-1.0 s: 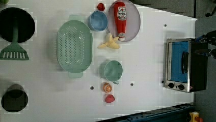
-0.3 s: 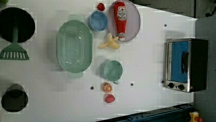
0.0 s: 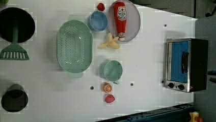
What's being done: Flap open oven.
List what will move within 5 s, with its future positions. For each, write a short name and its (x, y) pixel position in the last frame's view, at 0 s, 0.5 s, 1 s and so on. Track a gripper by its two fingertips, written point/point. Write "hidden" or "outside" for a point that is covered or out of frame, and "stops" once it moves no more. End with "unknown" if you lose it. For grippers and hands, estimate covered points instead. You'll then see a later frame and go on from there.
blue oven door with black handle: (179, 62) (179, 62) (179, 62) (179, 62) (179, 62) (179, 62) (179, 62) (179, 62) (173, 62) (167, 62) (161, 61)
black robot gripper: (207, 73)/(209, 80) (200, 76)/(201, 79) (202, 71)/(202, 73) (200, 68)/(200, 69) (196, 65)/(196, 66) (189, 63)/(189, 65) (186, 64)/(186, 65) (184, 63)/(184, 65) (173, 63)/(173, 64) (161, 62)/(161, 64) (155, 62)/(155, 63)

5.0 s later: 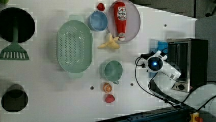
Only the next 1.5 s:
black robot gripper: (155, 62)/(155, 64) (156, 58)/(156, 60) (161, 52)/(161, 54) (180, 57)/(180, 59)

